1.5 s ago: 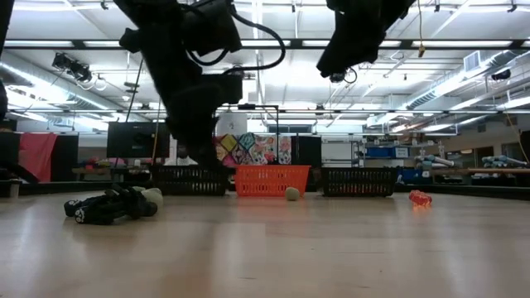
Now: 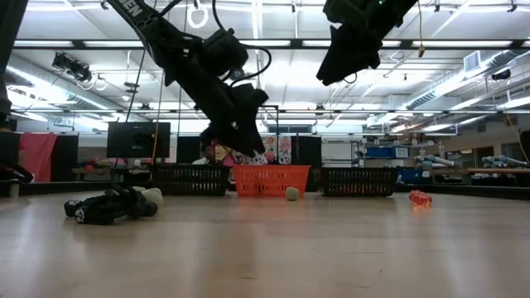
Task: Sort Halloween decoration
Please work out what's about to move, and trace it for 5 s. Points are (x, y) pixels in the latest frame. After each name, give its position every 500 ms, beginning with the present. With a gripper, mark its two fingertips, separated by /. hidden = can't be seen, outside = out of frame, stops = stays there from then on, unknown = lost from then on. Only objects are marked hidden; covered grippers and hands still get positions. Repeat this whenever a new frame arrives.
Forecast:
black coffin-shaped decoration: (124, 204) (124, 204) (124, 204) (124, 204) (124, 204) (124, 204) (136, 213) (193, 209) (227, 204) stops
robot's left gripper: (255, 155)/(264, 150) (238, 123)/(239, 112) (145, 137)/(130, 120) (120, 166)/(86, 164) (160, 177)/(116, 180) (152, 191)/(107, 197) (125, 220)/(92, 228) (126, 216)/(117, 217) (205, 172)/(202, 173) (242, 148)/(242, 149) (260, 136)/(261, 137)
robot's right gripper: (318, 79)/(324, 83) (318, 78)/(324, 83) (319, 73)/(323, 79) (317, 70)/(321, 76) (317, 67)/(321, 75) (316, 67)/(320, 74) (317, 67)/(321, 75) (316, 67)/(320, 74) (316, 68)/(321, 75) (326, 78)/(330, 83) (330, 82)/(335, 87)

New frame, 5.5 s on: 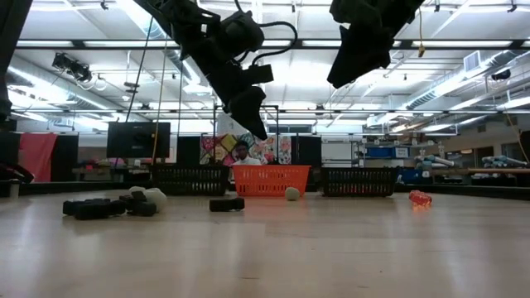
black coffin-shaped decoration: (227, 204) (227, 204) (227, 204) (227, 204) (228, 204) (227, 203) (226, 190) (244, 156) (255, 155) hidden hidden
robot's left gripper: (262, 136)/(265, 138) (257, 142)/(257, 137) (244, 170)/(241, 168) (241, 191)/(238, 191) (225, 206)/(221, 208) (222, 211)/(221, 211) (222, 187)/(222, 187) (243, 154)/(243, 154) (260, 148)/(260, 148) (257, 159)/(258, 159) (256, 158)/(259, 160)

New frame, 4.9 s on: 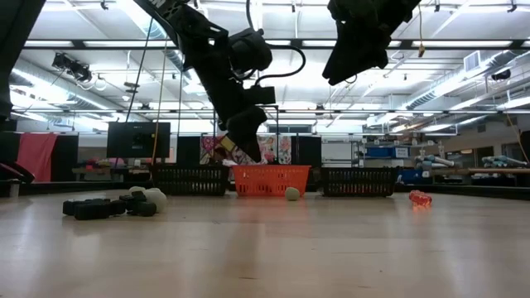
small white skull: (154, 198) (154, 198) (154, 198) (154, 198) (154, 198) (154, 198) (154, 198) (154, 198) (159, 193) (163, 189) (178, 175)
robot's left gripper: (256, 159)/(259, 160) (255, 154)/(258, 155) (231, 160)/(229, 159) (176, 178)/(166, 178) (169, 180)/(157, 182) (155, 188)/(130, 194) (147, 203)/(122, 209) (145, 205)/(122, 209) (140, 205)/(136, 206) (144, 196)/(141, 196) (154, 181)/(152, 182)

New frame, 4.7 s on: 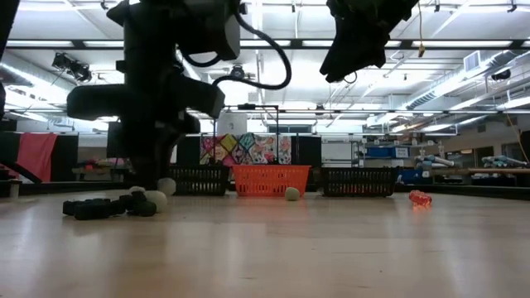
small white skull: (165, 187) (187, 167) (209, 147) hidden hidden hidden hidden hidden hidden hidden hidden
robot's left gripper: (154, 190)/(151, 190) (174, 161)/(173, 162) (214, 135)/(215, 135) (211, 158)/(211, 158) (199, 180)/(201, 180) (196, 169)/(201, 169) (212, 147)/(214, 144) (170, 166)/(166, 161) (147, 168)/(146, 162) (131, 186)/(136, 179) (139, 185)/(142, 182)

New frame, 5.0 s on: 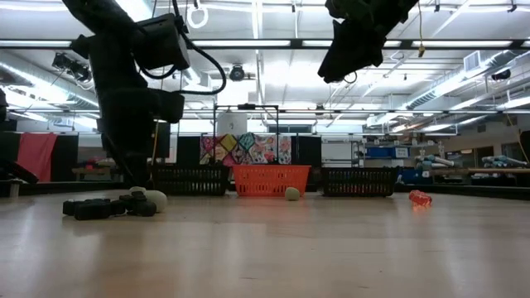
small white skull: (137, 195) (137, 195) (137, 195) (145, 195) (148, 195) (164, 184) (184, 172) (204, 159) hidden hidden hidden
robot's left gripper: (139, 185)/(142, 182) (142, 186)/(141, 186) (136, 199)/(134, 202) (138, 200)/(138, 201) (139, 199)/(140, 200) (155, 187)/(156, 187) (186, 163)/(189, 162) (204, 154)/(207, 153) (195, 168)/(198, 167) (193, 175)/(198, 174) (196, 162)/(209, 157)

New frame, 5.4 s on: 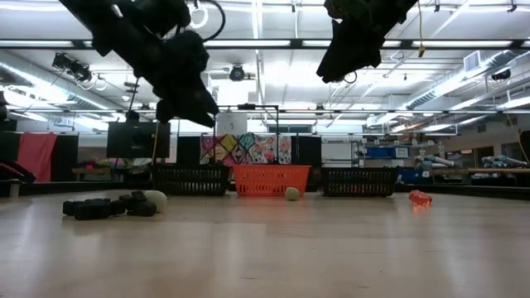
black coffin-shaped decoration: (80, 208) (80, 208) (80, 208) (82, 207) (85, 205) (106, 196) (138, 183) (171, 169) (207, 155) (244, 139) (253, 144)
robot's left gripper: (213, 123)/(217, 113) (138, 123)/(117, 107) (89, 191)/(38, 182) (110, 189)/(69, 189) (111, 216)/(76, 220) (92, 219)/(70, 221) (87, 209)/(80, 209) (148, 176)/(146, 176) (223, 146)/(223, 146) (247, 138)/(247, 138) (256, 144)/(256, 144)

